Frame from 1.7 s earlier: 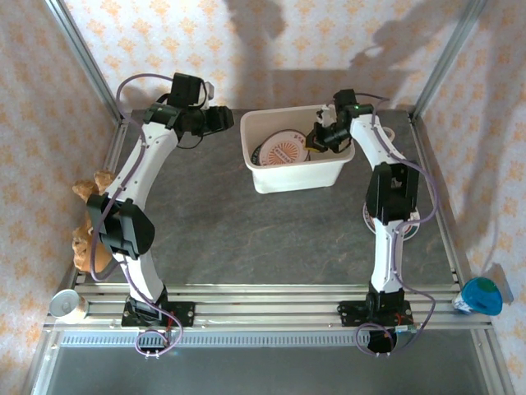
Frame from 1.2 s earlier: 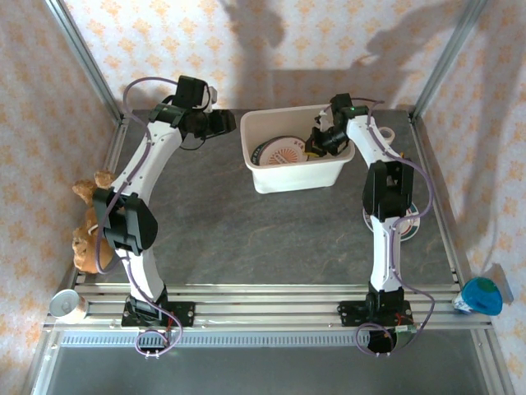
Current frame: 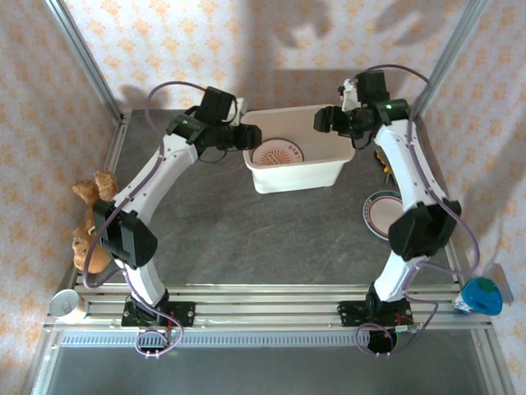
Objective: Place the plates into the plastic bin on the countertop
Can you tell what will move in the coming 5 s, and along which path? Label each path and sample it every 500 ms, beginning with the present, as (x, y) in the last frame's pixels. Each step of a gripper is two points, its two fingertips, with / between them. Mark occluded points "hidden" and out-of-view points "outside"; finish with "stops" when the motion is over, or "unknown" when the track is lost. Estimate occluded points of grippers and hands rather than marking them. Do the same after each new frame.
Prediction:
white plate with green and red rim: (391, 216) (391, 216) (391, 216) (391, 216) (392, 216) (392, 216) (393, 216) (394, 218) (390, 220) (385, 221) (379, 221)
robot's left gripper: (244, 141)/(258, 140) (298, 174)/(313, 176) (340, 205)/(354, 209) (350, 214)/(364, 217) (358, 213)/(373, 213) (362, 214)/(376, 213) (367, 214)/(375, 213) (368, 216)/(369, 215) (364, 216)/(364, 216) (357, 215)/(357, 215) (357, 211)/(357, 211)
robot's right gripper: (317, 125)/(336, 129) (377, 144)/(401, 155) (388, 154)/(414, 167) (385, 165)/(410, 179) (385, 170)/(410, 183) (382, 173)/(406, 186) stops

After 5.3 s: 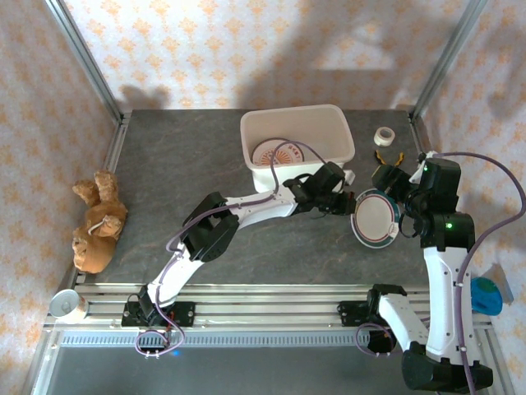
white plate with green and red rim: (376, 218) (383, 212) (372, 178) (336, 128) (317, 120) (318, 119) (315, 120) (308, 122) (296, 123) (286, 138) (283, 153)
robot's left gripper: (355, 208)/(355, 208) (361, 198)/(362, 198) (347, 165)/(348, 165) (308, 121)/(309, 121) (289, 113)/(290, 113) (291, 111)/(291, 111) (289, 113)/(289, 113) (278, 123)/(279, 123) (256, 125)/(266, 122) (225, 113)/(237, 108) (217, 106)/(229, 101)
robot's right gripper: (381, 173)/(404, 187) (382, 170)/(405, 184) (383, 155)/(406, 169) (362, 136)/(380, 151) (343, 132)/(355, 145) (336, 125)/(345, 136) (339, 129)/(341, 132) (336, 125)/(336, 125) (324, 120)/(324, 120) (310, 133)/(310, 133) (305, 145)/(305, 145)

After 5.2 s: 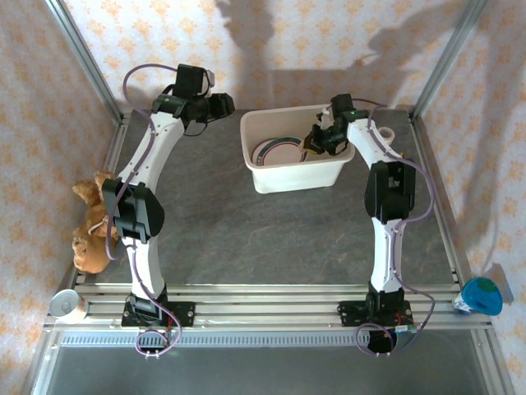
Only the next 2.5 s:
robot's left gripper: (218, 111)/(230, 107) (219, 114)/(231, 109) (219, 127)/(231, 123) (208, 142)/(221, 139) (162, 178)/(192, 173) (151, 191)/(180, 187)
robot's right gripper: (304, 149)/(304, 149) (302, 149)/(309, 152) (305, 139)/(320, 145) (326, 133)/(353, 138) (374, 181)/(403, 193) (367, 187)/(394, 198)

